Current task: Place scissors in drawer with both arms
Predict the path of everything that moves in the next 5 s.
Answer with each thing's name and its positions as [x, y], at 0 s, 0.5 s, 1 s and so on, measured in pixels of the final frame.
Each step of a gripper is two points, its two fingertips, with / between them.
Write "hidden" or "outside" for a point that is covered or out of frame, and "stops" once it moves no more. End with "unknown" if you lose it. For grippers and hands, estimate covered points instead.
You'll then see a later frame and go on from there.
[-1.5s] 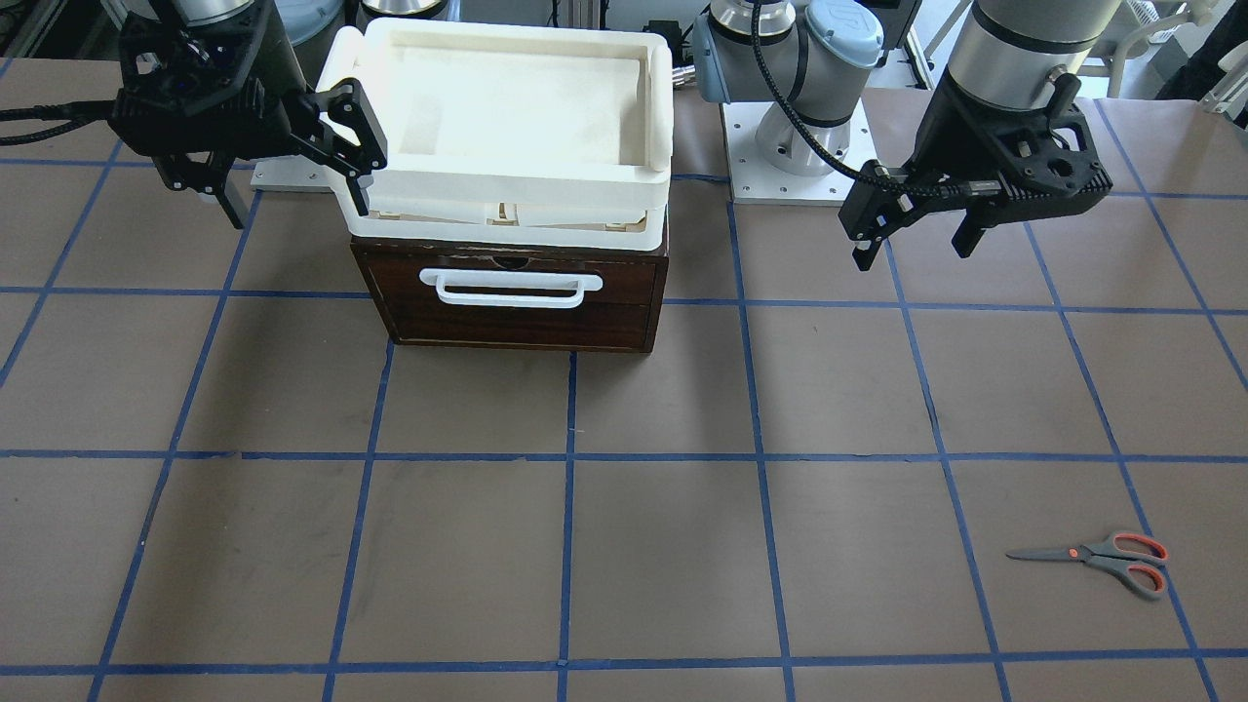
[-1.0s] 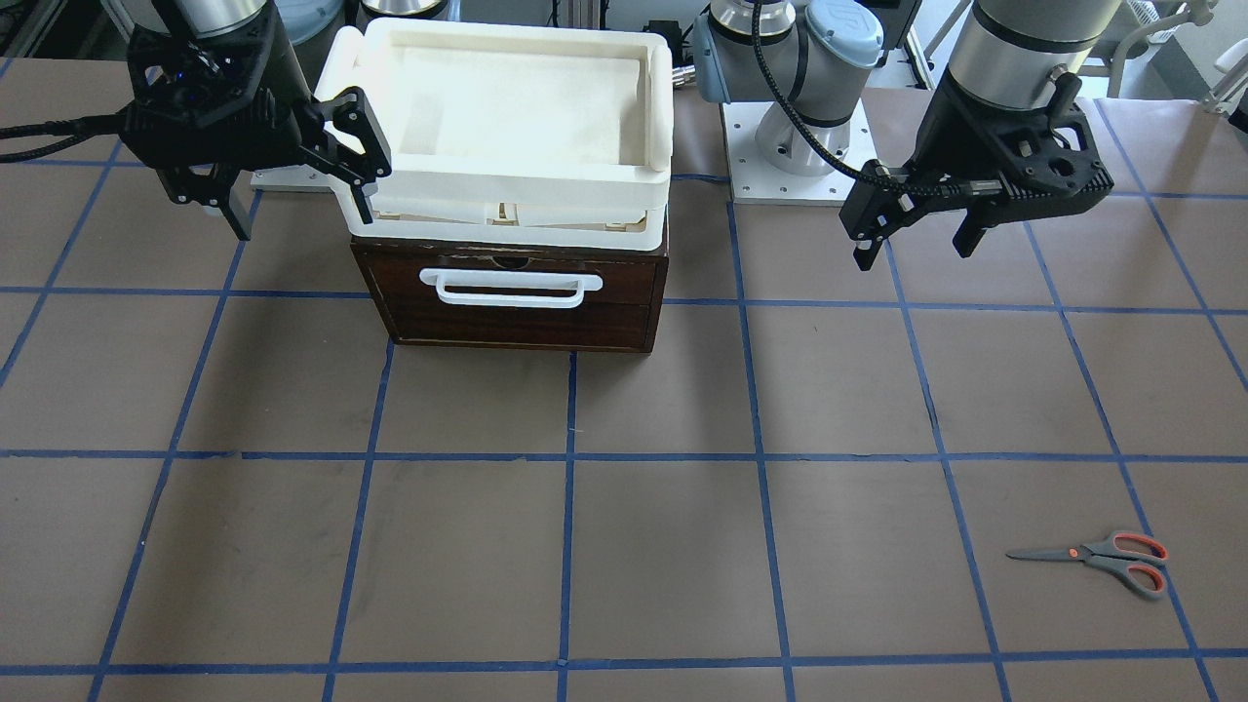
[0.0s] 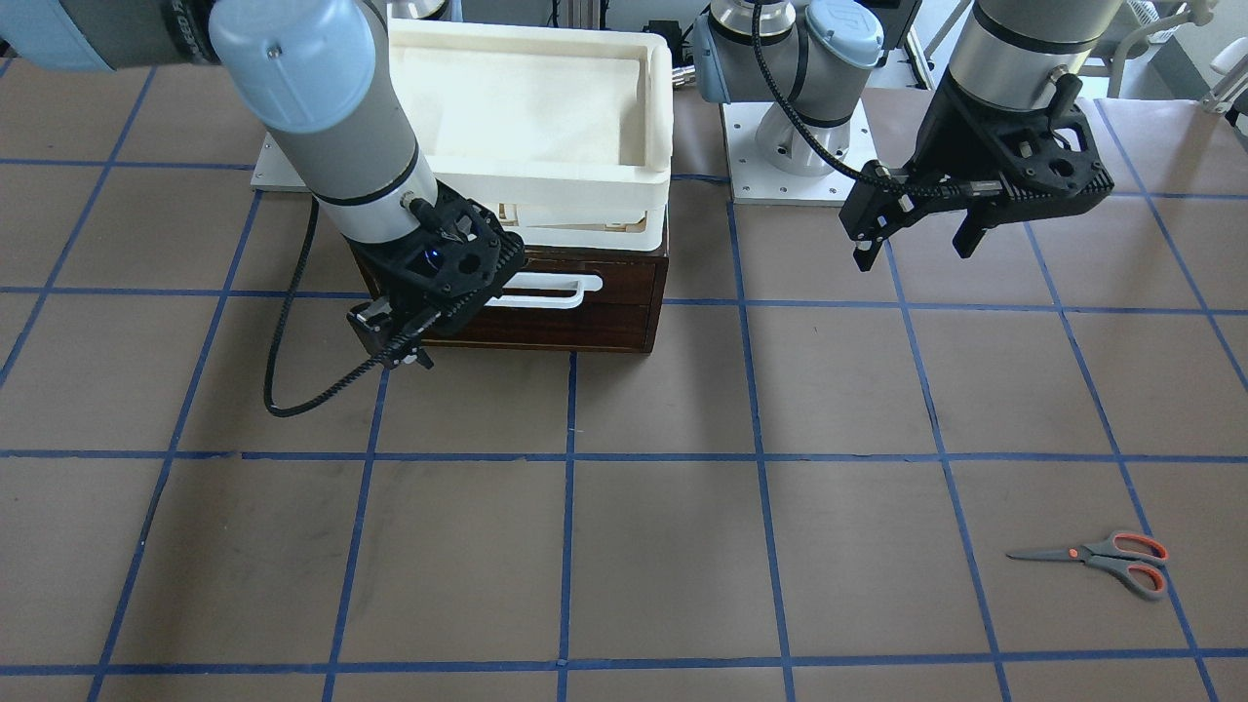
robot's right gripper: [491, 293]/[427, 357] [517, 304]/[476, 372] [506, 303]/[477, 373] [500, 300]/[478, 371] [499, 298]/[477, 368] [499, 293]/[477, 363] [499, 288]/[477, 358] [500, 292]/[479, 362] [504, 298]/[483, 368] [505, 306]/[486, 375] [507, 315]/[487, 385]

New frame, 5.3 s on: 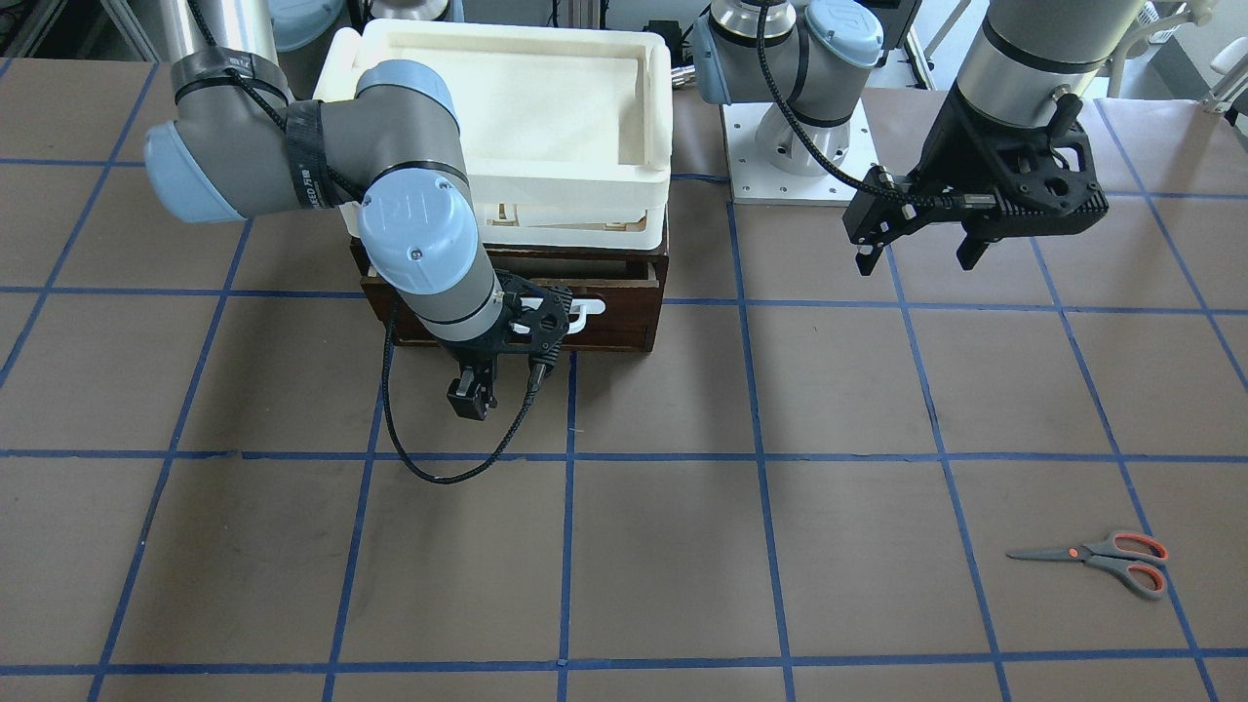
wooden drawer with white handle: [511, 298] [510, 307] [509, 315] [508, 323] [504, 330] [501, 336] stops
robot's left gripper: [957, 265]/[865, 270] [956, 266]/[864, 271] [958, 265]/[865, 270] [958, 265]/[866, 270] [958, 265]/[866, 270] [958, 265]/[866, 270] [958, 265]/[865, 270] [958, 265]/[866, 270] [959, 265]/[866, 270] [966, 269]/[873, 273] [1022, 284]/[933, 285]
robot's right gripper: [508, 328]/[488, 398] [509, 346]/[488, 416] [509, 366]/[487, 438] [503, 385]/[479, 460] [493, 397]/[468, 473] [492, 405]/[467, 481] [485, 413]/[458, 492] [481, 417]/[454, 497] [456, 401]/[425, 484] [447, 347]/[416, 428] [430, 335]/[398, 415]

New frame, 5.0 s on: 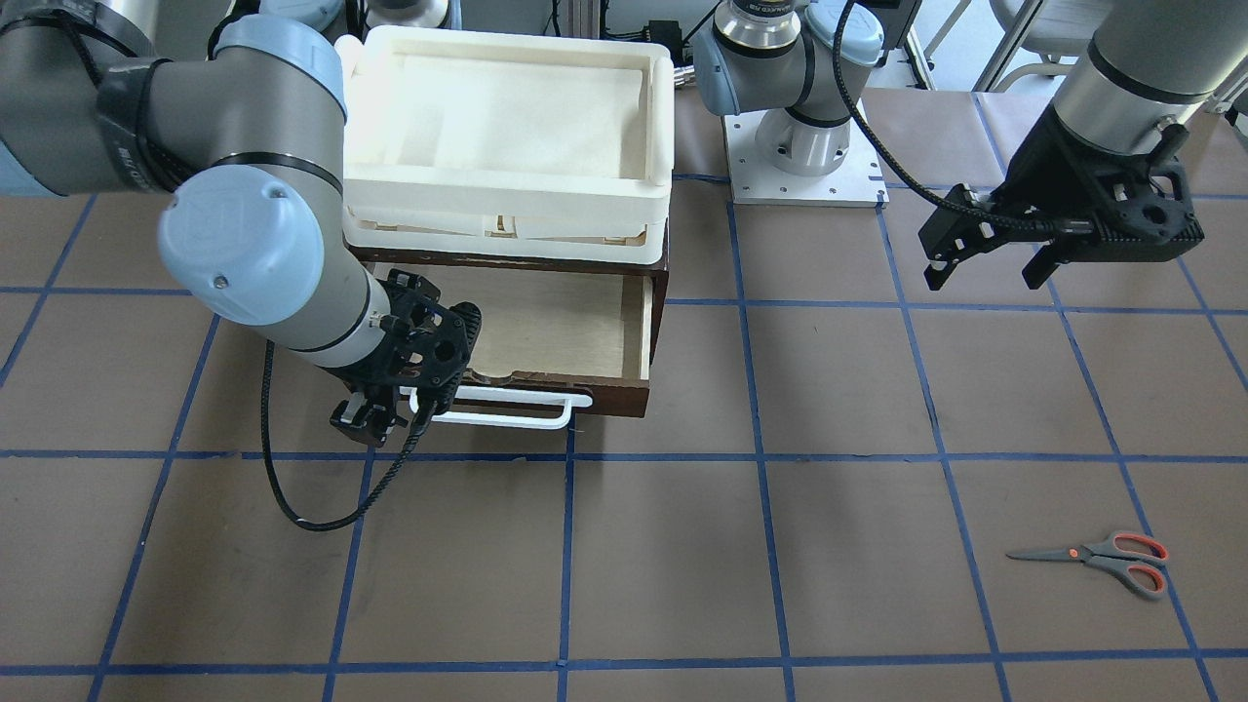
robot's left gripper: [1021, 284]/[932, 285] [1064, 314]/[976, 304] [1120, 363]/[1042, 322] [1170, 451]/[1107, 388] [1164, 516]/[1124, 448] [1153, 561]/[1124, 492] [1134, 572]/[1107, 503] [1113, 574]/[1089, 505] [1100, 574]/[1081, 513] [1092, 571]/[1078, 525] [1094, 565]/[1085, 538]
robot's right gripper: [432, 334]/[400, 415] [338, 311]/[266, 391] [287, 263]/[166, 290] [263, 262]/[149, 246] [268, 268]/[166, 241] [271, 277]/[175, 246] stops

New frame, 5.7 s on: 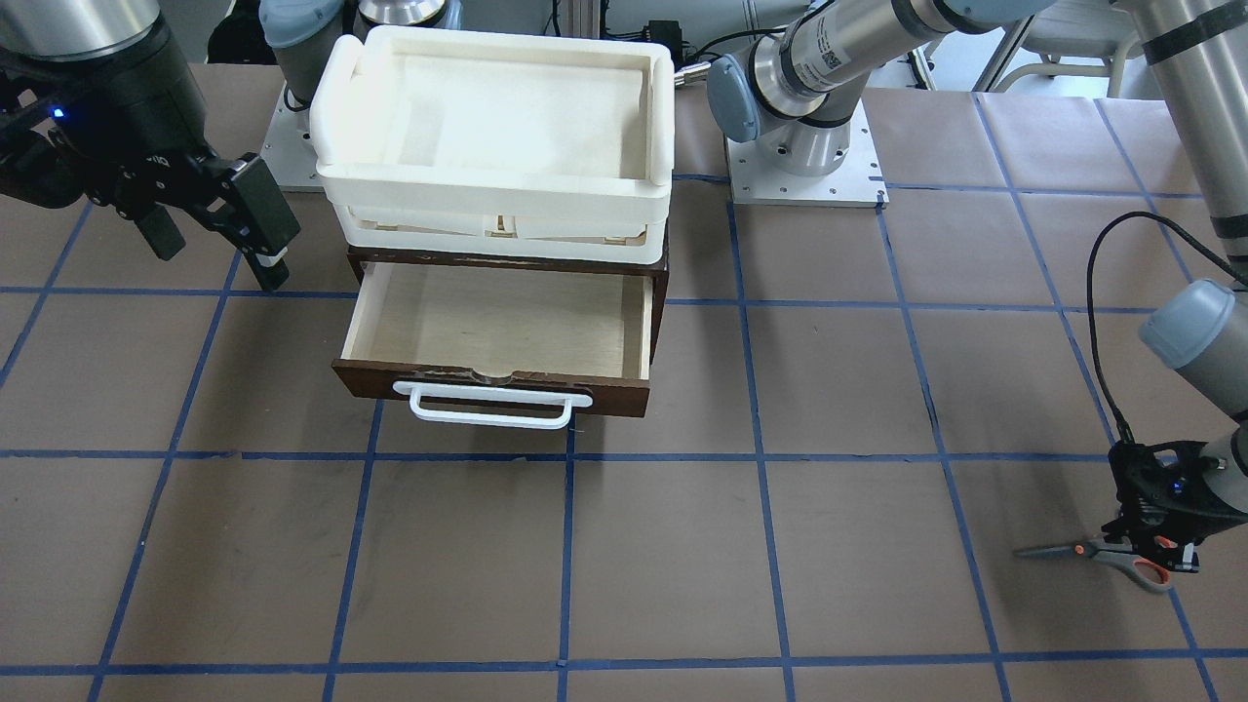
grey and orange scissors: [1110, 558] [1110, 558] [1110, 558] [1110, 558] [1110, 558] [1111, 553] [1114, 547] [1117, 542] [1134, 538] [1139, 497] [1107, 451]
robot's left gripper: [1110, 539]/[1108, 532] [1109, 564]/[1097, 523] [1111, 574]/[1092, 512] [1103, 571]/[1085, 511] [1100, 567]/[1085, 516] [1103, 562]/[1089, 516] [1099, 558]/[1087, 519] [1097, 551]/[1089, 527] [1114, 547]/[1106, 522] [1136, 515]/[1126, 489] [1110, 460]/[1097, 432]

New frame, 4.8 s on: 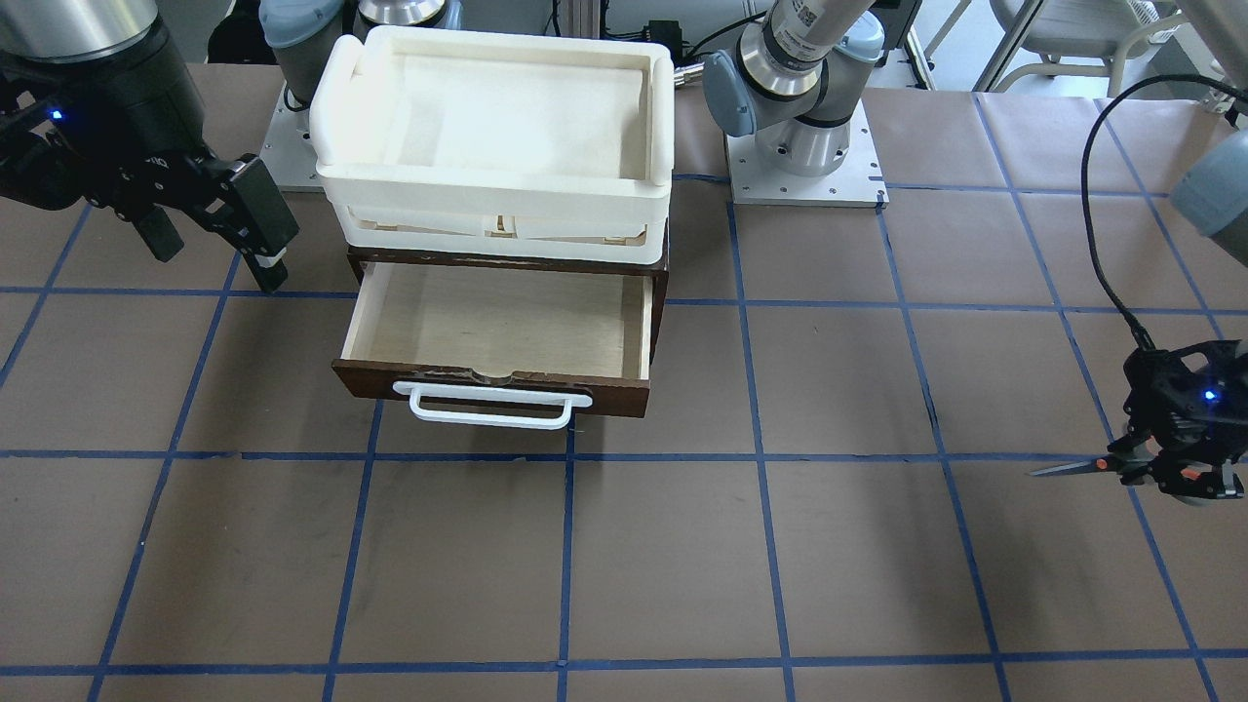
grey and orange scissors: [1143, 468] [1025, 411] [901, 361] [763, 325] [637, 296] [596, 310] [550, 319] [539, 324] [532, 328] [529, 331] [532, 339]
robot's left gripper: [1127, 481]/[1115, 453] [1041, 407]/[1025, 378] [892, 378]/[880, 349] [721, 345]/[721, 317] [620, 305]/[623, 278] [584, 321]/[586, 295] [539, 329]/[539, 303] [527, 338]/[527, 312] [524, 338]/[524, 312] [520, 342]/[520, 317] [521, 347]/[521, 322]

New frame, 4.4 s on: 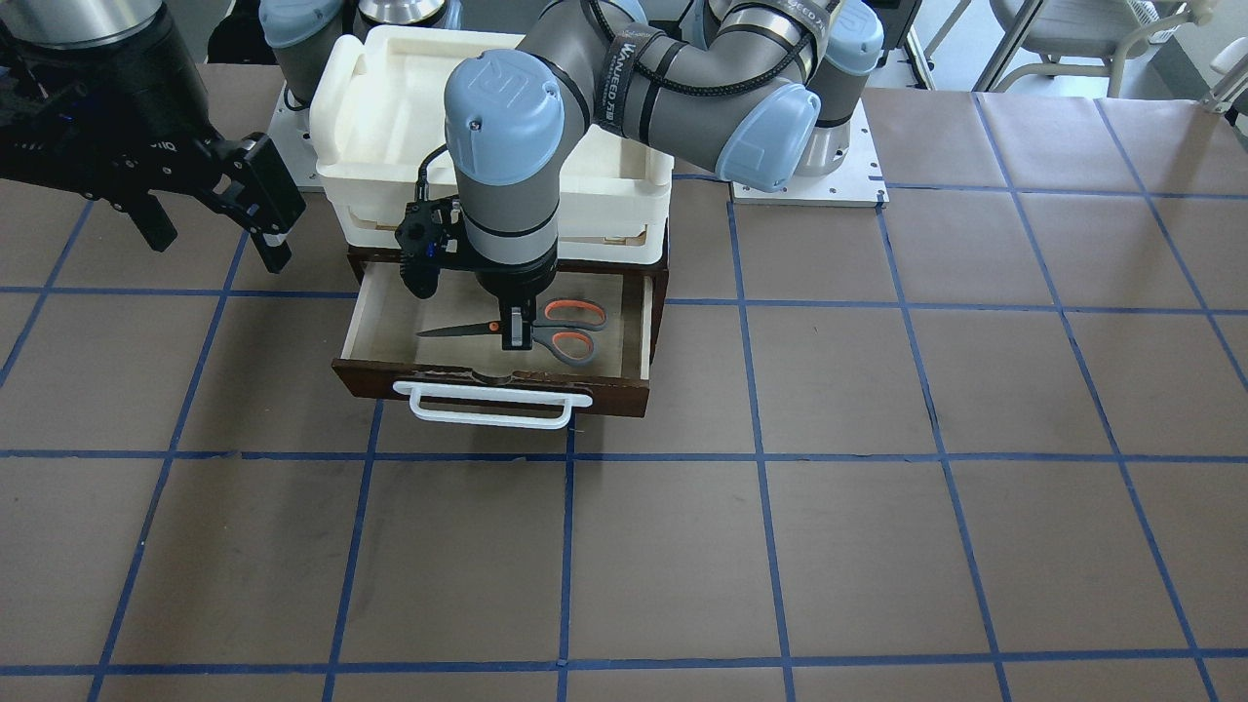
robot's left gripper: [520, 340]/[520, 316] [521, 346]/[521, 322] [522, 356]/[521, 305] [522, 352]/[521, 290] [539, 301]/[535, 237] [678, 295]/[648, 226] [889, 305]/[818, 248] [950, 272]/[857, 261] [966, 235]/[874, 243] [952, 220]/[856, 228] [942, 217]/[847, 225]

